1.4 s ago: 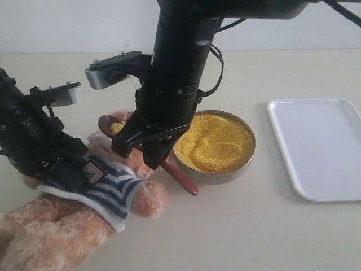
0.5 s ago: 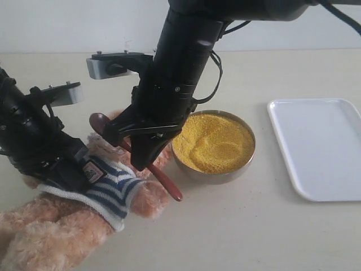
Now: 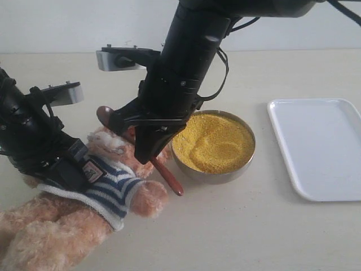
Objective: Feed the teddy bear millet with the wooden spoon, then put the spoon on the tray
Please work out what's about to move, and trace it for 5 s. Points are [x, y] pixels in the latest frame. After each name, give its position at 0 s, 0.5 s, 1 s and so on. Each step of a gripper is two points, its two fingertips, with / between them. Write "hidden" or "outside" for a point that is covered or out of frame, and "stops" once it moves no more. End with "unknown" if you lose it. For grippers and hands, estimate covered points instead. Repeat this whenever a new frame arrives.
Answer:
wooden spoon: [139, 149] [135, 147] [130, 146] [130, 145] [139, 146] [166, 130] [179, 117] [215, 123] [247, 122] [260, 114] [260, 112]
robot's right gripper: [136, 159]/[141, 157] [127, 157]/[132, 156] [124, 156]/[129, 155] [118, 155]/[124, 154] [136, 158]/[141, 156] [166, 134]/[170, 132] [182, 125]/[185, 122] [214, 124]/[218, 120] [263, 132]/[266, 128] [266, 120]/[268, 115] [267, 117]/[269, 112]

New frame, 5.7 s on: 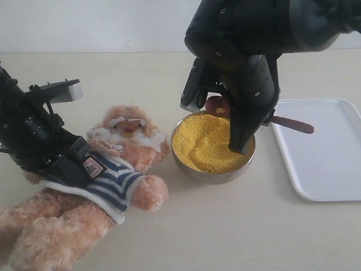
wooden spoon: [258, 116] [262, 119] [266, 122] [270, 125] [270, 129] [260, 132] [251, 134] [251, 142] [251, 147] [247, 149] [248, 147]
robot's right gripper: [265, 123]/[266, 118] [289, 140]/[289, 134] [283, 138]/[283, 133] [278, 130]/[278, 125] [278, 134]/[278, 129] [261, 138]/[261, 133] [260, 137]/[260, 131] [261, 148]/[261, 143] [262, 154]/[261, 149] [254, 156]/[254, 150] [261, 156]/[262, 150]

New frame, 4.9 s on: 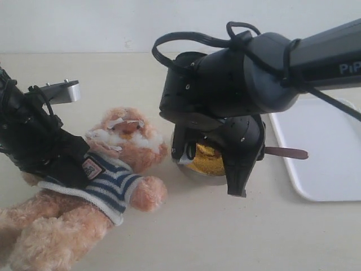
wooden spoon: [252, 149] [234, 137] [214, 128] [190, 125] [175, 132] [169, 133] [172, 126] [165, 126] [180, 128] [174, 126] [172, 124]
robot's right gripper: [260, 156]/[260, 151] [247, 148]/[247, 143] [221, 132]/[222, 127] [197, 130]/[199, 125] [186, 141]/[188, 135] [181, 141]/[183, 135] [182, 132]/[184, 127] [173, 133]/[174, 127] [195, 138]/[195, 132] [184, 131]/[184, 125] [182, 125]/[182, 119]

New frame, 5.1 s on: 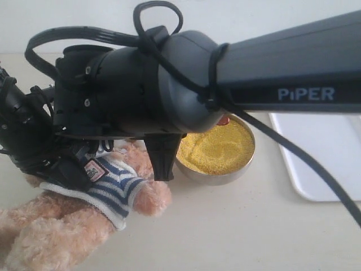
wooden spoon: [173, 124] [173, 123] [171, 124] [169, 122] [169, 121] [166, 122] [163, 123] [164, 121] [162, 114] [158, 109] [157, 109]
teddy bear in striped sweater: [86, 196] [85, 196] [84, 198] [85, 198] [85, 198] [80, 201] [75, 203] stops
robot's left gripper: [80, 193]/[90, 194] [79, 192]/[88, 194] [78, 194]/[88, 195] [79, 195]/[88, 196] [79, 195]/[88, 196] [68, 199]/[77, 202] stops
robot's right gripper: [182, 124]/[182, 119] [183, 125]/[183, 119] [185, 128]/[183, 123] [181, 115]/[180, 109] [180, 112]/[179, 106] [174, 120]/[172, 115] [167, 122]/[165, 116] [175, 119]/[173, 113] [174, 116]/[173, 110] [165, 108]/[163, 102] [164, 107]/[163, 101]

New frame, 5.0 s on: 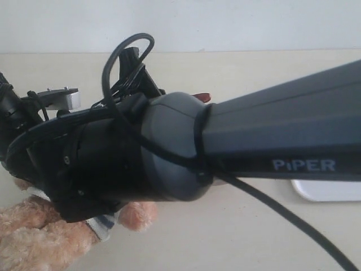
wooden spoon: [157, 110] [159, 121] [158, 124] [155, 117] [159, 119] [156, 115] [154, 110] [197, 97] [241, 90] [277, 87] [304, 91]
teddy bear in striped sweater: [74, 204] [74, 204] [74, 204] [74, 204] [74, 204] [74, 204] [74, 204] [75, 199] [74, 191] [70, 184] [61, 175]
robot's left gripper: [68, 199]/[77, 202] [68, 199]/[77, 202] [68, 199]/[77, 202] [68, 199]/[77, 202] [68, 199]/[77, 202] [68, 199]/[77, 202] [68, 199]/[77, 202] [69, 195]/[79, 198] [69, 188]/[80, 189] [62, 181]/[73, 183] [51, 175]/[63, 175]
robot's right gripper: [164, 108]/[163, 102] [178, 124]/[177, 118] [173, 111]/[173, 106] [168, 118]/[166, 112] [172, 118]/[170, 113] [169, 129]/[167, 123] [169, 118]/[169, 112] [207, 108]/[208, 102] [261, 90]/[265, 86] [283, 96]/[287, 92] [307, 102]/[311, 98]

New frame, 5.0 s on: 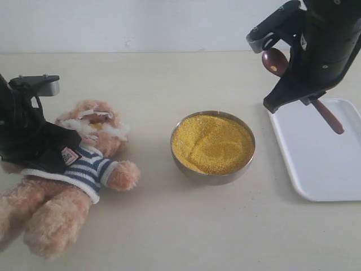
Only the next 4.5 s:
wooden spoon: [302, 90] [321, 97] [325, 113] [328, 124] [331, 135] [322, 138] [317, 142] [316, 144] stops
teddy bear in striped sweater: [62, 176] [52, 168] [54, 165] [58, 158] [63, 150] [65, 149] [66, 148] stops
robot's left gripper: [53, 175]/[65, 176] [39, 169]/[52, 169] [41, 166]/[54, 166] [45, 160]/[57, 159] [58, 152]/[69, 151] [64, 155]/[75, 154] [66, 153]/[78, 151] [62, 151]/[85, 148] [60, 148]/[90, 144] [60, 148]/[90, 144]
robot's right gripper: [305, 101]/[309, 98] [328, 105]/[333, 103] [324, 122]/[329, 120] [332, 137]/[337, 136] [329, 144]/[333, 144] [315, 149]/[320, 148] [315, 149]/[320, 148] [314, 156]/[319, 155] [314, 156]/[319, 155] [310, 157]/[328, 154]

